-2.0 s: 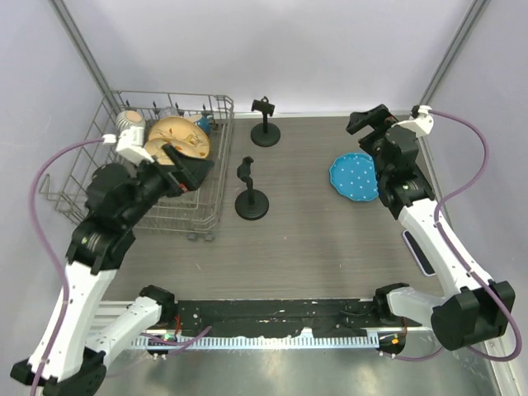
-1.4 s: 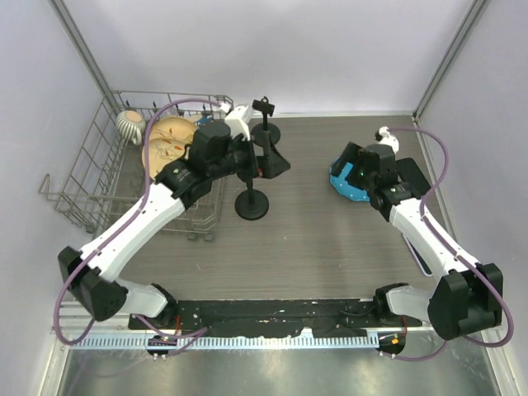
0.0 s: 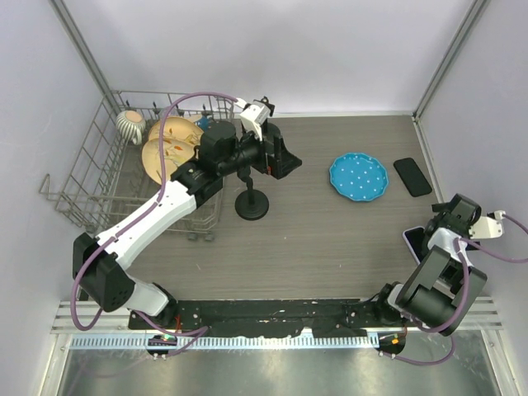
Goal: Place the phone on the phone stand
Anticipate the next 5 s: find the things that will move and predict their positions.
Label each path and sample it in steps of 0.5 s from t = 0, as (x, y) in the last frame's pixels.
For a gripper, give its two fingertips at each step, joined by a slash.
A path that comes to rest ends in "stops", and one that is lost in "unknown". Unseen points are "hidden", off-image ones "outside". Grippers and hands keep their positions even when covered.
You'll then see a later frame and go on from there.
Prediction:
phone in lilac case: (422, 251) (422, 250) (410, 249) (399, 248) (386, 247) (359, 240) (359, 240) (359, 240) (359, 240) (359, 240) (344, 224)
robot's left gripper: (278, 148)/(301, 160) (279, 150)/(300, 162) (276, 149)/(298, 161) (274, 149)/(297, 161) (272, 150)/(295, 164) (271, 149)/(294, 162) (268, 150)/(292, 163) (265, 150)/(289, 164) (263, 151)/(288, 164) (263, 151)/(288, 164) (273, 151)/(295, 164)
robot's right gripper: (443, 213)/(448, 241) (437, 221)/(438, 247) (365, 206)/(378, 228) (423, 216)/(431, 245) (407, 224)/(414, 249) (377, 191)/(396, 210) (371, 221)/(390, 243) (357, 228)/(375, 249) (356, 230)/(371, 250) (357, 231)/(370, 250) (342, 212)/(362, 226)

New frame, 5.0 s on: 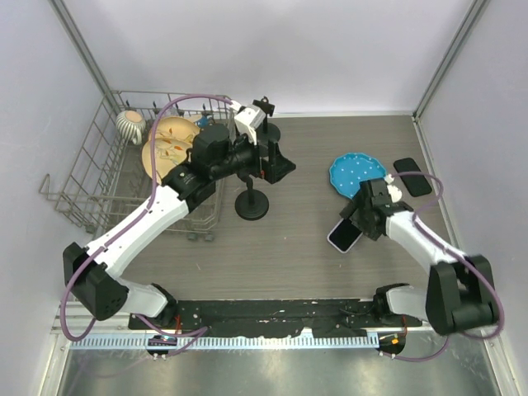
phone in lilac case: (349, 230) (295, 159) (285, 133) (283, 140) (279, 148) (267, 154) (256, 160) (261, 160) (260, 161) (259, 166) (258, 172)
robot's left gripper: (272, 151)/(295, 164) (231, 156)/(250, 159) (216, 149)/(241, 150) (267, 170)/(285, 171) (277, 167)/(279, 167) (250, 178)/(253, 178) (257, 180)/(259, 181) (265, 179)/(266, 180) (249, 175)/(262, 186) (238, 146)/(258, 155) (261, 157)/(268, 161)
robot's right gripper: (345, 217)/(364, 232) (289, 151)/(311, 153) (276, 123)/(296, 124) (278, 136)/(295, 136) (274, 141)/(290, 142) (275, 145)/(294, 138) (271, 172)/(272, 156) (261, 174)/(259, 166) (256, 171)/(255, 169) (257, 179)/(256, 177) (255, 185)/(254, 183)

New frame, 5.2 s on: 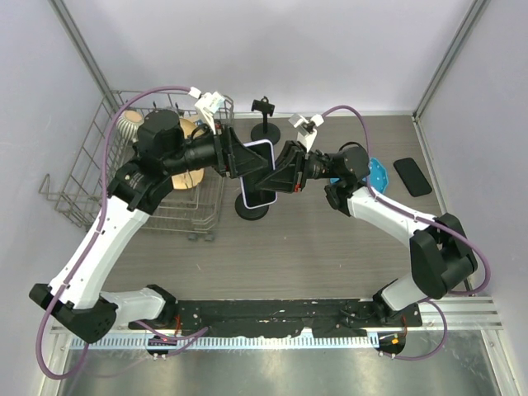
phone in lilac case: (258, 174) (254, 176) (239, 181) (212, 192) (210, 201) (210, 201) (215, 199) (232, 196) (240, 189) (237, 178) (235, 170)
black phone stand: (251, 194) (251, 194) (251, 194) (251, 194) (251, 194) (250, 194) (253, 198) (265, 207) (274, 214) stops
robot's left gripper: (260, 157)/(268, 162) (261, 162)/(265, 164) (244, 165)/(247, 166) (209, 176)/(212, 177) (211, 186)/(214, 187) (206, 183)/(209, 183) (207, 180)/(210, 181) (246, 188)/(248, 191) (235, 171)/(237, 171) (223, 167)/(225, 165) (227, 153)/(227, 152)
robot's right gripper: (255, 185)/(254, 183) (253, 188)/(252, 185) (250, 190)/(249, 176) (264, 186)/(271, 174) (246, 194)/(255, 181) (245, 189)/(250, 183) (248, 193)/(252, 189) (265, 208)/(270, 205) (267, 208)/(281, 202) (273, 192)/(293, 186) (252, 182)/(261, 183)

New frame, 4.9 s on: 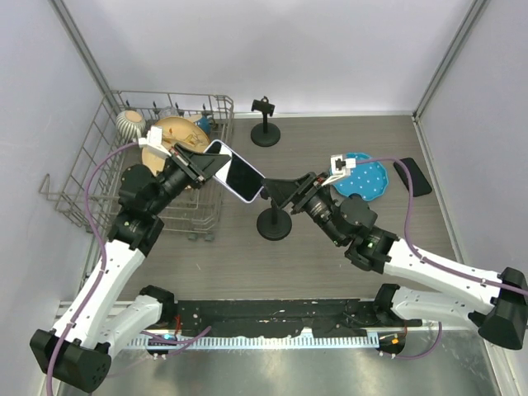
phone in lilac case: (234, 171) (235, 169) (276, 155) (267, 218) (264, 227) (263, 226) (260, 205) (264, 193) (266, 194) (260, 223) (260, 231)
robot's left gripper: (227, 156)/(228, 155) (227, 155)/(227, 154) (199, 173)/(216, 169) (225, 178)/(237, 187) (269, 226)/(273, 238) (269, 234)/(270, 235) (258, 198)/(260, 199) (263, 183)/(264, 184) (262, 182)/(266, 186) (256, 189)/(265, 199) (265, 212)/(270, 223)
robot's right gripper: (263, 180)/(275, 179) (248, 184)/(249, 185) (291, 167)/(292, 167) (288, 219)/(288, 216) (284, 231)/(284, 228) (284, 233)/(284, 229) (266, 231)/(268, 216) (254, 220)/(252, 214) (255, 215)/(255, 214) (259, 242)/(259, 239) (262, 251)/(262, 248)

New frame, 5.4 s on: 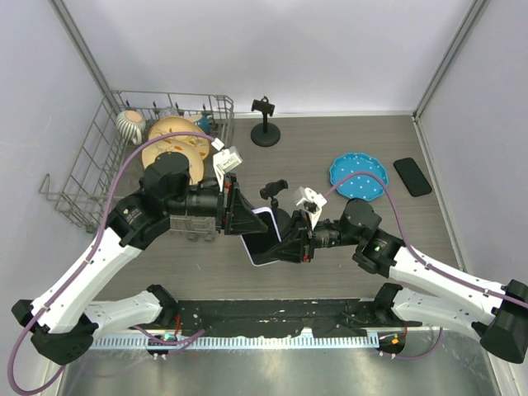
phone in lilac case: (261, 237) (261, 234) (241, 213) (233, 201) (243, 194) (255, 188) (265, 177) (281, 180) (285, 191) (285, 195) (282, 196)
robot's left gripper: (265, 222)/(267, 227) (267, 222)/(268, 224) (240, 196)/(243, 198) (228, 185)/(231, 186) (240, 175)/(243, 176) (246, 171)/(249, 172) (262, 162)/(265, 163) (285, 169)/(285, 172) (288, 178)/(288, 181) (289, 182)/(288, 185) (286, 183)/(285, 185)
robot's right gripper: (264, 253)/(263, 249) (264, 253)/(263, 250) (268, 222)/(279, 205) (297, 179)/(309, 176) (286, 184)/(294, 180) (282, 183)/(286, 181) (282, 182)/(282, 182) (279, 186)/(280, 186) stops

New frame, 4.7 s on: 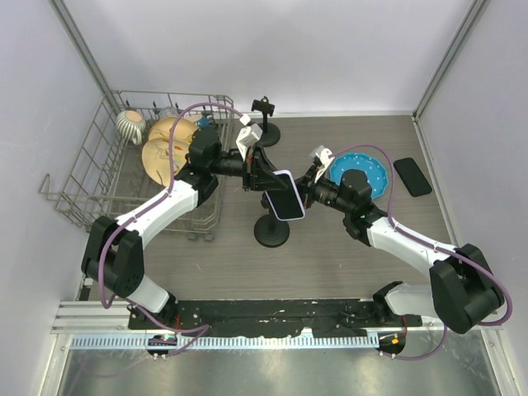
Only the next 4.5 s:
phone in lilac case: (284, 196) (281, 196) (279, 198) (277, 201) (274, 204) (275, 200) (268, 194) (265, 206) stops
black phone stand: (271, 222) (271, 223) (269, 221) (268, 220) (267, 220) (268, 216) (265, 211) (267, 216) (264, 223) (265, 223)
robot's left gripper: (287, 182)/(286, 185) (286, 182)/(285, 185) (282, 185)/(282, 187) (274, 186)/(276, 188) (274, 188)/(277, 190) (278, 192)/(281, 194) (268, 175)/(272, 177) (267, 194)/(269, 197) (280, 198)/(282, 201) (277, 188)/(286, 207)
robot's right gripper: (280, 188)/(280, 187) (278, 189)/(279, 188) (283, 188)/(283, 187) (286, 188)/(287, 188) (287, 194)/(288, 194) (291, 204)/(292, 204) (300, 181)/(301, 181) (280, 210)/(290, 196) (276, 218)/(279, 206) (278, 213)/(284, 196)

